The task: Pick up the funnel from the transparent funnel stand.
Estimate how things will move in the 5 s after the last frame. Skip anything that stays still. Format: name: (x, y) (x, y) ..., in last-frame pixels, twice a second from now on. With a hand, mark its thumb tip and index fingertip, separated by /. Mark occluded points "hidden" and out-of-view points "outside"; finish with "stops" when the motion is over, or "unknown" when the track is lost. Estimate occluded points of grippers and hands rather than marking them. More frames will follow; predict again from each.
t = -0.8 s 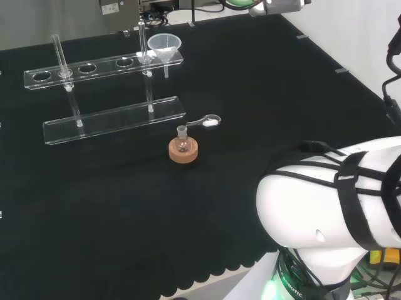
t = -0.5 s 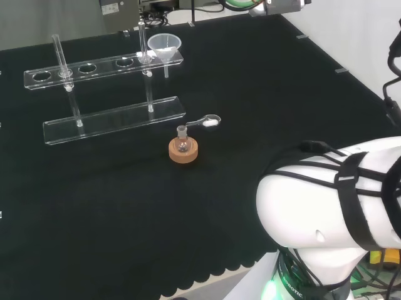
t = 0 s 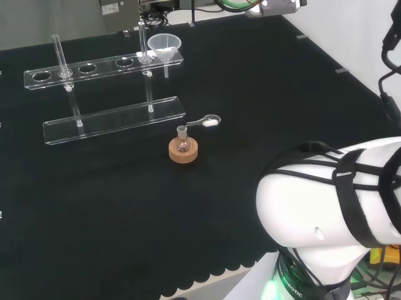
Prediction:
robot hand: outside outside outside outside (177, 15)/(180, 3) (169, 22)/(172, 7) (163, 37)/(166, 18) (157, 50)/(162, 26) (158, 58)/(159, 30) (160, 60)/(158, 32) (163, 59)/(158, 32)

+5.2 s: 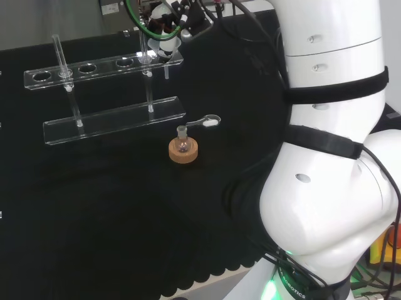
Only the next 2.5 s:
robot's hand: (160, 43) (161, 44) (161, 43) (164, 47) (170, 49) (167, 40)

